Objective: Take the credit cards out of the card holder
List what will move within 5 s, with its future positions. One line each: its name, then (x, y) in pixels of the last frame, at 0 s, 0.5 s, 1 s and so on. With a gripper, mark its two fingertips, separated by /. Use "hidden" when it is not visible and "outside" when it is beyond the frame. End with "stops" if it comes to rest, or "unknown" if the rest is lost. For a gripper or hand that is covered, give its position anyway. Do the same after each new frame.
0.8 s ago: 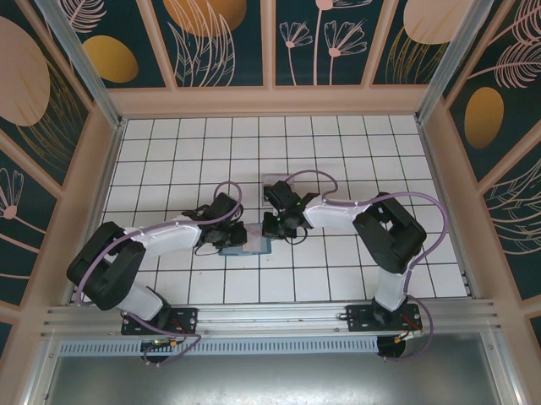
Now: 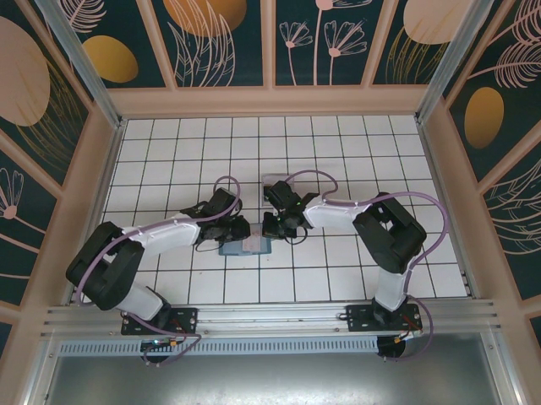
pale pink credit card: (252, 237) (251, 237) (251, 237) (251, 237) (251, 237) (251, 237) (248, 237) (241, 235) (239, 224) (245, 199) (260, 183)
robot's left gripper: (245, 233)/(250, 232) (246, 235)/(251, 234) (245, 233)/(251, 232) (243, 236)/(250, 235) (243, 237)/(248, 236) (247, 238)/(250, 237) (243, 239)/(245, 238) (237, 233)/(239, 233) (238, 220)/(240, 220) (250, 191)/(251, 192) (263, 164)/(264, 165)
robot's right gripper: (264, 228)/(265, 228) (264, 228)/(265, 228) (264, 228)/(265, 228) (264, 228)/(265, 228) (264, 228)/(265, 228) (264, 228)/(265, 228) (264, 228)/(265, 228) (265, 227)/(265, 227) (269, 225)/(272, 226) (285, 204)/(288, 204) (297, 197)/(300, 197)

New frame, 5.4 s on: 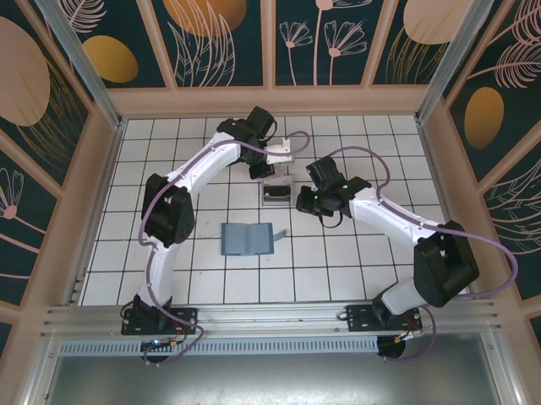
robot's left gripper: (273, 172)/(274, 173) (279, 179)/(279, 180) (281, 178)/(281, 179) (287, 179)/(287, 179) (287, 175)/(287, 180) (275, 162)/(279, 174) (234, 156)/(255, 177) (154, 177)/(185, 177) (148, 186)/(177, 182) (149, 182)/(178, 178) (149, 182)/(178, 178)
robot's right gripper: (300, 197)/(304, 198) (302, 200)/(305, 201) (302, 200)/(305, 201) (302, 201)/(306, 202) (303, 202)/(306, 203) (308, 198)/(318, 200) (328, 181)/(356, 187) (364, 184)/(392, 190) (372, 175)/(402, 181) stops

